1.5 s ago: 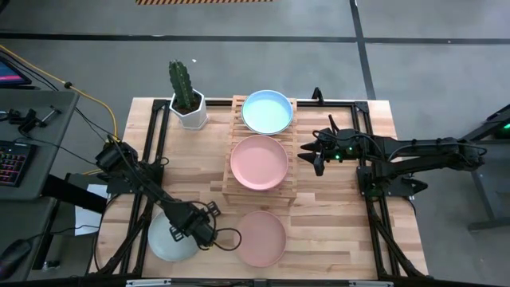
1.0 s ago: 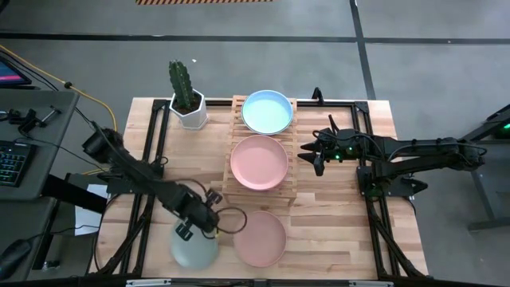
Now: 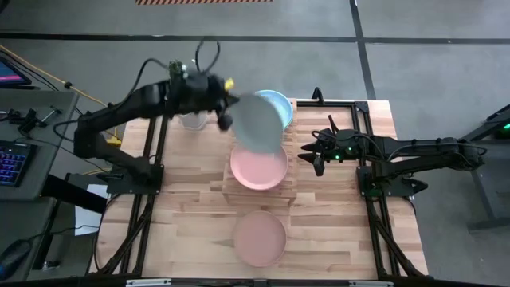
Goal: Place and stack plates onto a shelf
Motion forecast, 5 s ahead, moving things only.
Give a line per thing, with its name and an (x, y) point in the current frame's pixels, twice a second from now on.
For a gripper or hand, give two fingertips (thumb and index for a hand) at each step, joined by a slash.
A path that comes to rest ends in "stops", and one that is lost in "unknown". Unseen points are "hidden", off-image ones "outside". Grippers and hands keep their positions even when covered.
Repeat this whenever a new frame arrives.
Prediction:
grey-blue plate: (257, 124) (264, 110) (272, 97) (269, 100) (267, 104) (264, 109) stops
robot's left gripper: (239, 100)/(239, 100) (251, 79)/(251, 79) (251, 81)/(251, 81) (247, 84)/(248, 85) (246, 87)/(247, 88) (243, 82)/(247, 89) (236, 91)/(240, 98) (234, 113)/(234, 113) (241, 114)/(241, 114) (231, 117)/(231, 117) (218, 141)/(218, 141)
robot's right gripper: (298, 155)/(301, 149) (299, 152)/(303, 146) (300, 153)/(303, 147) (301, 154)/(304, 148) (301, 152)/(305, 146) (301, 152)/(305, 146) (301, 151)/(305, 146) (301, 151)/(305, 146) (302, 149)/(306, 144) (301, 155)/(304, 149) (311, 204)/(314, 199)

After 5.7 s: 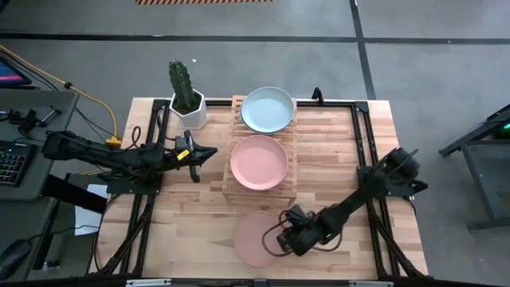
pink plate: (260, 238) (268, 241) (297, 252) (303, 252) (278, 222) (267, 191) (255, 160) (257, 162) stops
robot's right gripper: (283, 235)/(289, 230) (287, 233)/(290, 230) (319, 226)/(319, 226) (312, 237)/(312, 237) (290, 175)/(290, 175) (276, 142)/(276, 142) (274, 142)/(274, 142) (274, 143)/(274, 143) (275, 145)/(277, 143) (285, 135)/(289, 131) (294, 114)/(294, 114)

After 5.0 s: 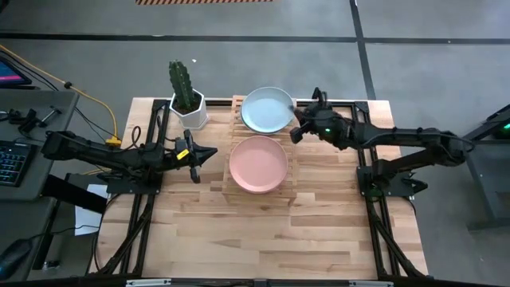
robot's left gripper: (218, 150)/(218, 150) (218, 150)/(218, 150) (218, 150)/(218, 150) (218, 150)/(218, 150) (216, 152)/(216, 152) (204, 155)/(204, 155) (203, 164)/(203, 164) stops
robot's right gripper: (294, 114)/(294, 114) (295, 112)/(295, 112) (291, 112)/(291, 112) (291, 110)/(291, 110) (296, 117)/(296, 117) (304, 131)/(304, 131) (305, 134)/(305, 134) (313, 145)/(313, 145) (315, 157)/(315, 157) (318, 161)/(318, 161) (318, 170)/(318, 170)

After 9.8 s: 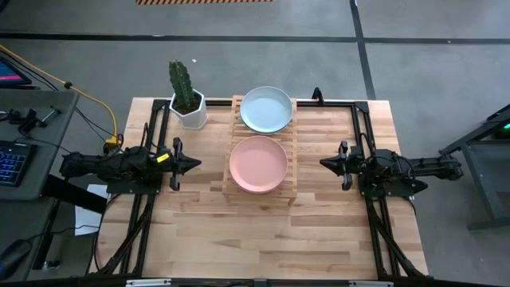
black computer mouse: (13, 257) (13, 257) (14, 256) (11, 253) (4, 252) stops
human hand: outside outside (0, 244)/(17, 234) (0, 245)/(14, 237) (0, 247)/(2, 238) stops

